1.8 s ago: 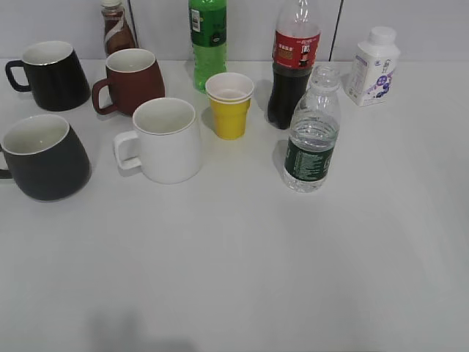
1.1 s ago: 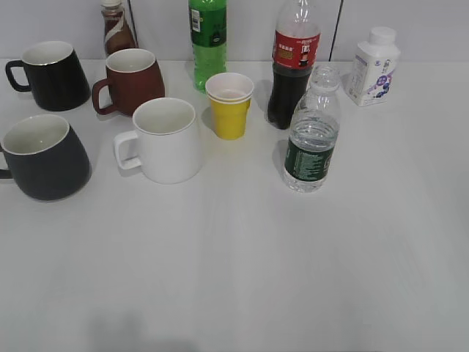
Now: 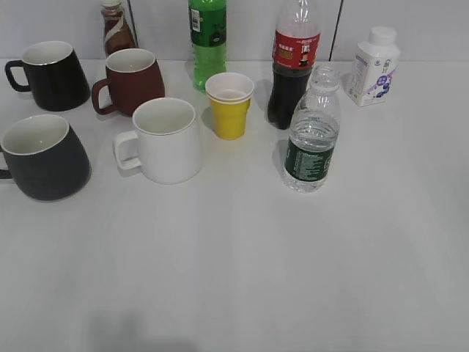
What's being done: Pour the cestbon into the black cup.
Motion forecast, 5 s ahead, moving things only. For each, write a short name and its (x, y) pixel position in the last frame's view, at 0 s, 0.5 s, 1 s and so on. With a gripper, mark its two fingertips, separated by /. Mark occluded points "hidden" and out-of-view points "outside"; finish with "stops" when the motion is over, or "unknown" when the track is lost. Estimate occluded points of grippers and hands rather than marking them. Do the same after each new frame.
dark gray mug: (42, 157) (42, 157) (42, 157) (42, 157) (41, 157) (40, 157) (28, 116) (25, 98) (26, 95) (29, 96) (60, 124)
clear water bottle with green label: (312, 132) (312, 132) (312, 132) (312, 132) (312, 132) (312, 132) (312, 132) (312, 132) (312, 132) (312, 132) (296, 122)
robot's left gripper: outside outside outside outside outside/(0, 165) outside/(2, 153) outside outside outside outside (16, 90)/(19, 91)
robot's right gripper: outside outside outside outside outside outside outside (390, 138)/(421, 125) (383, 155)/(421, 148) (308, 155)/(354, 141) (280, 149)/(306, 140)

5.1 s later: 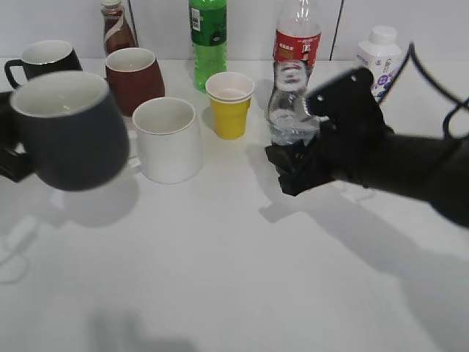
dark gray mug: (67, 131) (160, 126) (159, 119) (160, 122) (161, 121) (161, 120) (154, 102) (76, 43) (50, 55) (57, 101) (62, 140)
clear water bottle with green label: (292, 120) (235, 61) (251, 62) (253, 28) (253, 14) (245, 5) (243, 26) (316, 61) (348, 73) (353, 75) (357, 77)
robot's left gripper: (41, 99)/(44, 101) (126, 98)/(129, 99) (121, 89)/(123, 90) (122, 90)/(125, 91) (124, 86)/(126, 88) (124, 86)/(126, 88) (120, 70)/(123, 72) (23, 11)/(26, 12) (21, 61)/(24, 62) (31, 95)/(34, 95) (23, 133)/(25, 133)
robot's right gripper: (272, 150)/(297, 134) (232, 80)/(246, 44) (258, 72)/(257, 32) (265, 28)/outside (266, 0)/outside (256, 6)/outside (226, 39)/(247, 4) (296, 64)/(326, 57) (324, 95)/(354, 92) stops

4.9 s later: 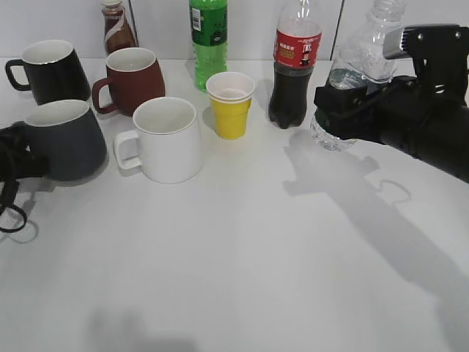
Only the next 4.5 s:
clear water bottle with green label: (357, 77) (357, 77) (357, 77) (356, 80) (349, 98) (343, 115) (340, 123) (337, 131) stops
robot's left gripper: (23, 133)/(25, 133) (19, 140)/(21, 140) (19, 143)/(33, 145) (10, 144)/(27, 146) outside/(20, 151) outside/(5, 152) outside/(3, 124) outside outside outside
robot's right gripper: (324, 95)/(353, 91) (324, 95)/(353, 91) (324, 95)/(353, 91) (324, 95)/(353, 91) (324, 96)/(353, 92) (316, 132)/(344, 123) (306, 144)/(345, 131) (355, 58)/(411, 34) outside outside

